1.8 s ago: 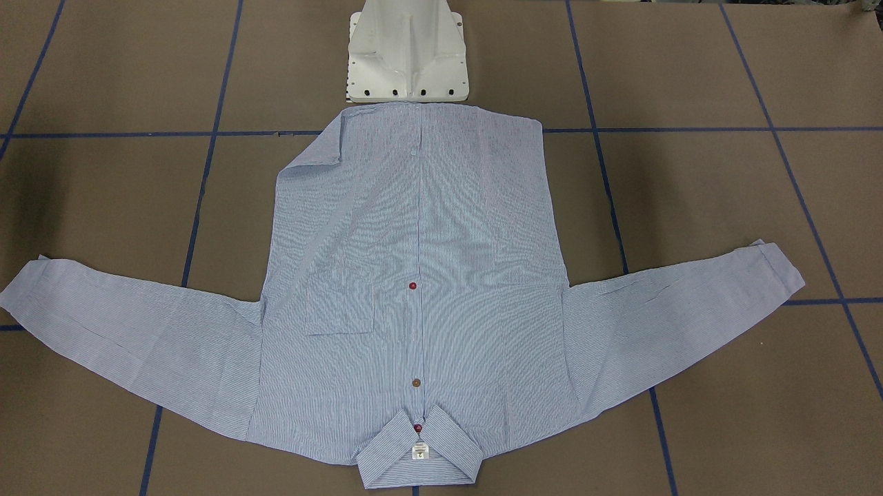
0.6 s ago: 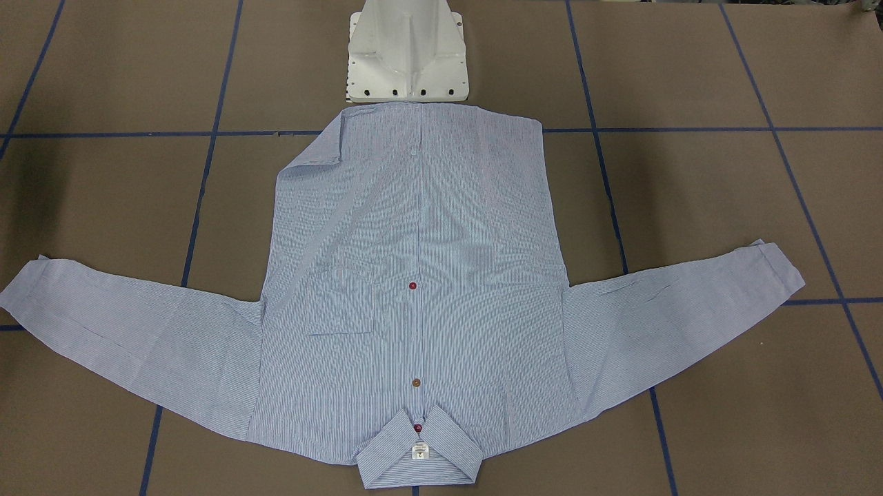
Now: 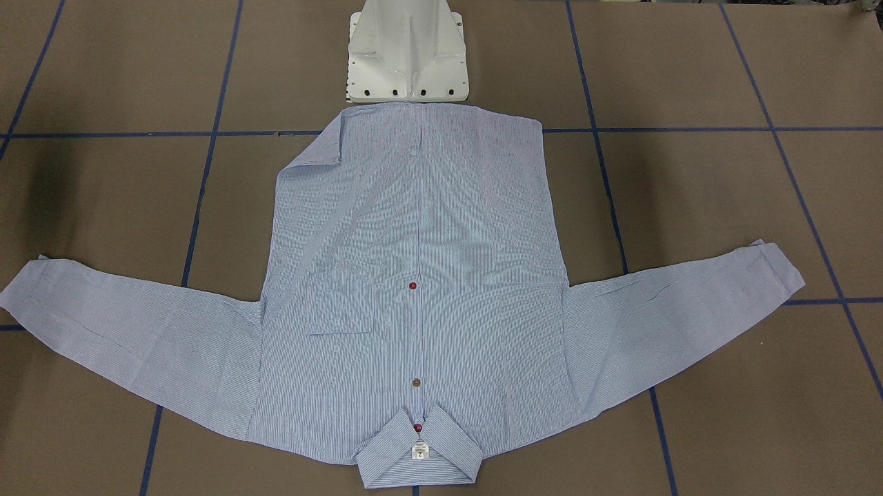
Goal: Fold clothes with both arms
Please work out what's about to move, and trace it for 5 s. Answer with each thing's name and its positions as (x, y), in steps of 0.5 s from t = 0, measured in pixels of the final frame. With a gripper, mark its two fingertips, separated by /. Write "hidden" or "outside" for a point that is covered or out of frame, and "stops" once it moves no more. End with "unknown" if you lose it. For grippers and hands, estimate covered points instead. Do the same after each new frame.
light blue striped shirt: (411, 300) (411, 300) (411, 300) (411, 300) (411, 300) (411, 300) (413, 300) (415, 300) (434, 299) (441, 299) (446, 299)
reacher claw tool: hidden hidden hidden hidden hidden hidden hidden (337, 82) (298, 72) hidden hidden
robot's right gripper: outside (24, 266)/outside (49, 273)/(17, 255) (53, 268)/(25, 249) (53, 267)/(29, 251) (48, 264)/(40, 259) (50, 263)/(50, 263) (100, 288)/(100, 288) (265, 306)/(265, 306) (407, 308)/(407, 308) (466, 296)/(465, 296)

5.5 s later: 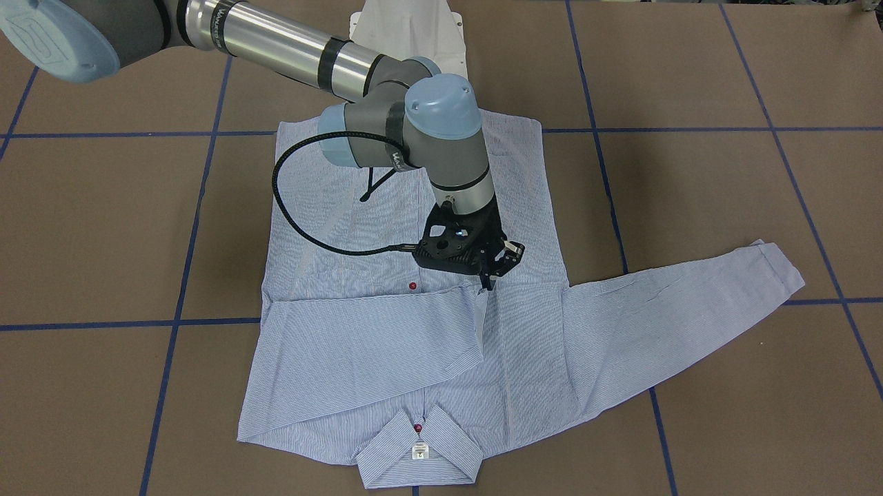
light blue striped shirt: (450, 298) (450, 298) (450, 298) (450, 298) (450, 298) (450, 298) (450, 298) (451, 298) (449, 298) (437, 297) (423, 295)
robot's left gripper: outside outside outside (830, 262)/(785, 255) (804, 245)/(768, 245) (781, 246)/(758, 247) (781, 248)/(761, 250) (771, 249)/(769, 250) (753, 256)/(753, 256) (632, 294)/(631, 294) (432, 273)/(431, 273)
robot's right gripper: (490, 287)/(490, 287) (516, 288)/(494, 284) (518, 283)/(465, 272) (379, 287)/(333, 272) (279, 265)/(237, 250) (256, 250)/(214, 237) (255, 251)/(213, 237) (254, 253)/(212, 239) (240, 259)/(198, 243) (186, 266)/(139, 251) (88, 271)/(35, 258)

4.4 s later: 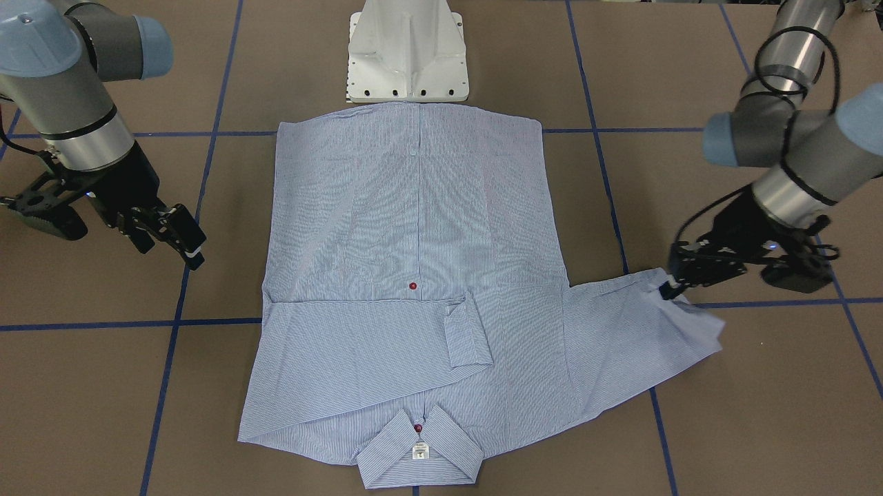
light blue striped shirt: (439, 298) (425, 295) (415, 293) stops
robot's left gripper: (661, 295)/(660, 295) (450, 274)/(450, 274) (351, 272)/(350, 272) (347, 266)/(325, 267) (388, 226)/(337, 219) (466, 193)/(418, 180) (506, 199)/(460, 187) (514, 203)/(469, 193) (514, 205)/(469, 195) (515, 205)/(469, 196) (521, 205)/(476, 197)
robot's right gripper: (195, 265)/(149, 250) (98, 270)/(46, 257) (55, 272)/(1, 260) (53, 272)/outside (95, 257)/(46, 245) (243, 199)/(207, 187) (294, 133)/(265, 122) (300, 125)/(277, 113) (296, 130)/(274, 117) (294, 132)/(276, 120) (286, 127)/(286, 127)

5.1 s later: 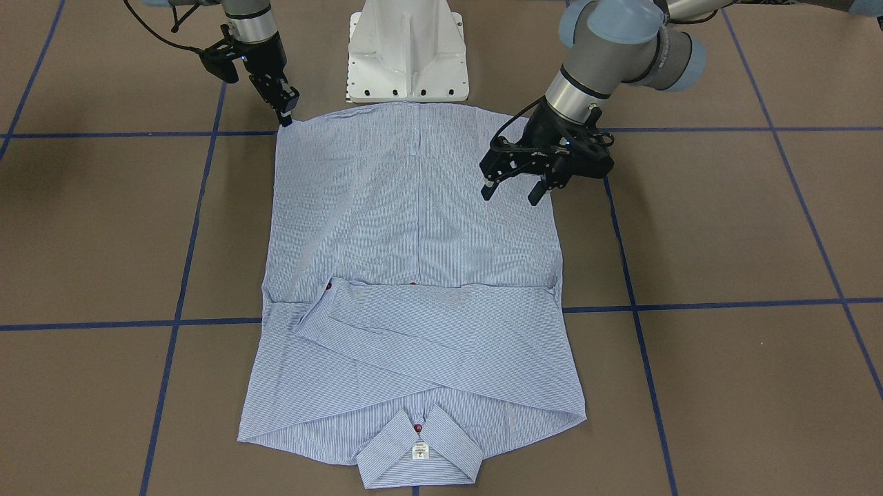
robot's left gripper: (528, 202)/(485, 196) (528, 162)/(492, 161) (526, 139)/(494, 141) (535, 132)/(505, 137) (542, 130)/(513, 136) (550, 127)/(522, 134) (541, 123)/(519, 129) (530, 125)/(528, 125) (529, 113)/(528, 113) (523, 90)/(522, 90) (542, 123)/(541, 123)
robot's right gripper: (287, 126)/(287, 126) (285, 127)/(285, 127) (283, 129)/(283, 128) (283, 129)/(282, 129) (283, 129)/(282, 129) (284, 130)/(283, 129) (282, 130)/(282, 130) (281, 131)/(281, 131) (283, 131)/(282, 131) (272, 114)/(272, 114) (257, 132)/(256, 131)

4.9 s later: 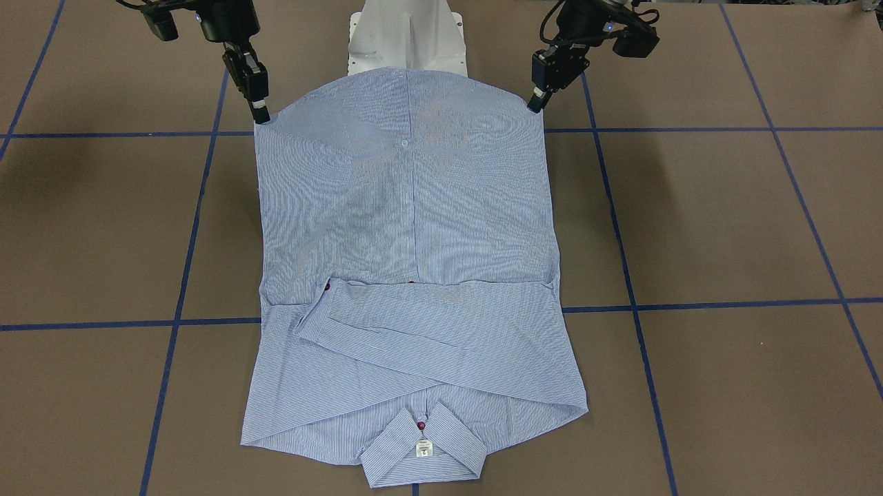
light blue striped shirt: (410, 278) (412, 307) (414, 336) (415, 351) stops
robot's left gripper: (534, 111)/(533, 111) (556, 164)/(555, 164) (572, 220)/(572, 220) (581, 271)/(581, 272) (576, 322)/(576, 322) (572, 367)/(572, 367) (596, 412)/(595, 413) (618, 418)/(597, 438) (623, 410)/(592, 435) (644, 370)/(612, 387) (646, 360)/(613, 376)
robot's right gripper: (263, 124)/(263, 123) (250, 178)/(250, 178) (234, 238)/(234, 238) (224, 291)/(224, 291) (241, 346)/(240, 346) (244, 373)/(244, 373) (251, 402)/(251, 402) (244, 436)/(235, 409) (244, 419)/(228, 376) (260, 320)/(242, 291) (274, 295)/(256, 268)

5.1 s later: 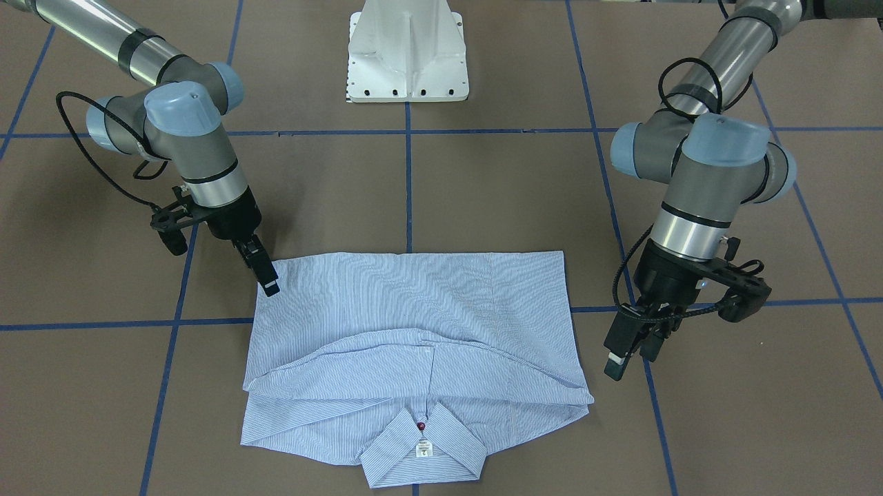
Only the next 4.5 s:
light blue striped shirt: (415, 358) (414, 356) (413, 353) (408, 337) (388, 274) (368, 212) (368, 211) (368, 210) (368, 209) (366, 217)
robot's left gripper: (646, 360)/(613, 376) (646, 360)/(613, 376) (645, 360)/(613, 376) (644, 360)/(612, 376) (604, 318)/(570, 331) (550, 238)/(519, 245) (540, 227)/(514, 233) (536, 228)/(514, 235) (528, 230)/(517, 233) (517, 242)/(516, 242)
robot's right gripper: (273, 293)/(255, 267) (274, 287)/(256, 262) (274, 281)/(264, 267) (285, 232)/(284, 232) (319, 124)/(319, 124) (331, 80)/(331, 80) (334, 77)/(326, 70) (327, 100)/(307, 75) (322, 131)/(302, 104) (342, 174)/(321, 148)

